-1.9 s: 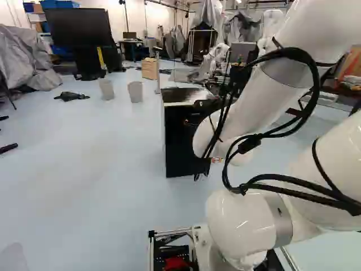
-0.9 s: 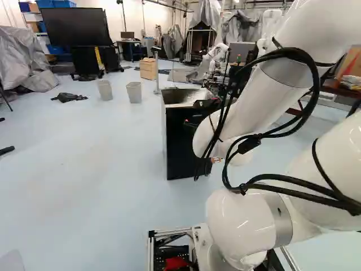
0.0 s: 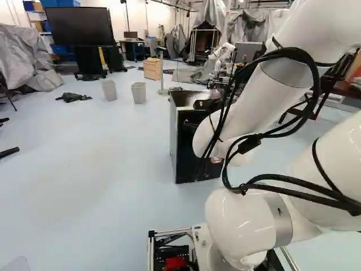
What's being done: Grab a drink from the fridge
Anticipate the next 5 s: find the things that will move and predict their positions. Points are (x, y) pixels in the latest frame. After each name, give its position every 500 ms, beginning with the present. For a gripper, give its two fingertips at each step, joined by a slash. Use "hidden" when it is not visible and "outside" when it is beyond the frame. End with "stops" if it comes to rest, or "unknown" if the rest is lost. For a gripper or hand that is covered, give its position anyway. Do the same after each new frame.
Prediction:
black mini fridge door: (203, 146) (210, 147) (215, 148) (218, 149) (221, 149) stops
robot's right gripper: (187, 122)/(211, 121) (187, 122)/(211, 121) (187, 122)/(211, 121) (187, 122)/(211, 121) (187, 122)/(211, 121) (187, 122)/(211, 121) (185, 120)/(210, 120) (186, 116)/(211, 119) (191, 114)/(214, 121) (193, 114)/(216, 122) (190, 116)/(212, 123)

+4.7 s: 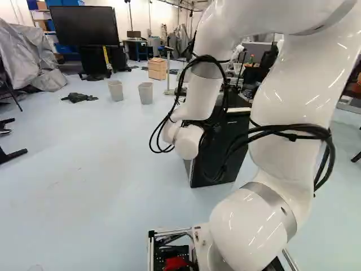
robot's right gripper: (192, 115)/(214, 122) (190, 117)/(211, 125) (193, 120)/(213, 129) (194, 120)/(214, 130) (195, 120)/(215, 129) (197, 119)/(216, 129) (197, 118)/(216, 128) (198, 117)/(217, 127) (199, 117)/(218, 127) (200, 116)/(218, 126) (201, 118)/(220, 128)

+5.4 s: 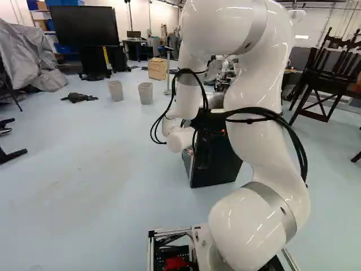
robot's right gripper: (203, 121)/(223, 131) (202, 122)/(223, 132) (199, 122)/(219, 131) (194, 122)/(214, 130) (192, 120)/(212, 129) (191, 119)/(211, 128) (192, 118)/(211, 127) (193, 117)/(212, 127) (195, 117)/(214, 127) (197, 117)/(216, 127) (199, 117)/(217, 127)

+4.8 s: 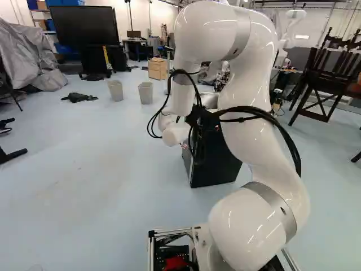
black mini fridge door: (222, 149) (222, 150) (223, 151) (226, 156) (229, 159) (230, 161) (231, 161) (235, 164) (242, 166) (250, 167) (259, 168)
robot's right gripper: (198, 117)/(217, 127) (200, 117)/(219, 127) (203, 118)/(222, 128) (206, 121)/(226, 131) (210, 124)/(231, 135) (215, 128)/(237, 138) (221, 131)/(245, 142) (230, 135)/(256, 147) (242, 138)/(270, 153) (255, 142)/(283, 159) (270, 146)/(298, 166)

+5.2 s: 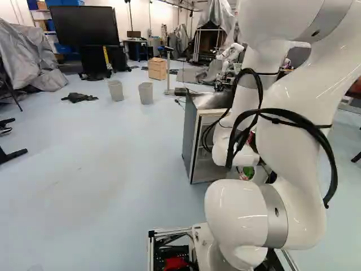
black mini fridge door: (263, 168) (270, 167) (275, 166) (278, 165) stops
robot's right gripper: (276, 147)/(304, 169) (291, 149)/(317, 173) (304, 150)/(328, 175) (316, 150)/(337, 176) (315, 151)/(338, 177) (299, 147)/(328, 170) (280, 143)/(311, 162) (258, 140)/(289, 154) (240, 135)/(269, 145) (224, 131)/(251, 137) (211, 129)/(235, 131)

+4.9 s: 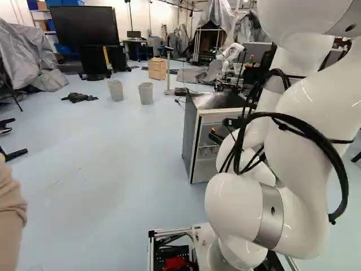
robot's right gripper: (213, 129)/(238, 132) (207, 128)/(231, 129) (207, 128)/(231, 129) (216, 127)/(240, 130) (228, 128)/(252, 134) (233, 131)/(257, 138) (238, 134)/(260, 144) (242, 137)/(263, 150) (244, 135)/(263, 148) (247, 134)/(266, 148) (251, 133)/(269, 148)

